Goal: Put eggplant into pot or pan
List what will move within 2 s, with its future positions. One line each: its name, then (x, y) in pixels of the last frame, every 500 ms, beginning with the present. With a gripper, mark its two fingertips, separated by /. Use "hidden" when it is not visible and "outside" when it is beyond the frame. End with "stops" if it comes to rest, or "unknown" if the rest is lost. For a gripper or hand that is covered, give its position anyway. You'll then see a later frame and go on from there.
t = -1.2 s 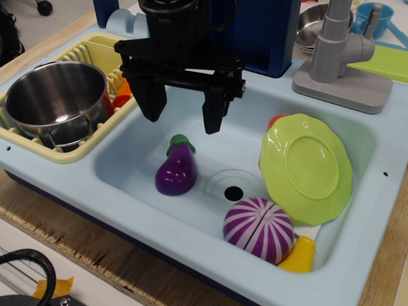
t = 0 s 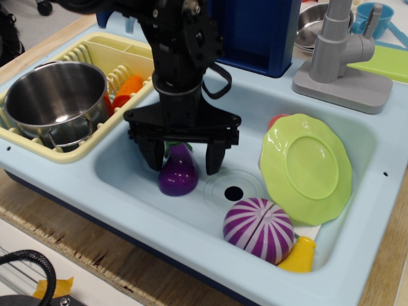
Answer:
purple toy eggplant: (178, 169) (187, 168) (163, 136) (85, 69) (35, 55)
black robot gripper: (156, 170)/(212, 174) (167, 174)/(217, 176) (140, 144)/(191, 147) (59, 74)/(114, 83) (11, 61)/(64, 68)

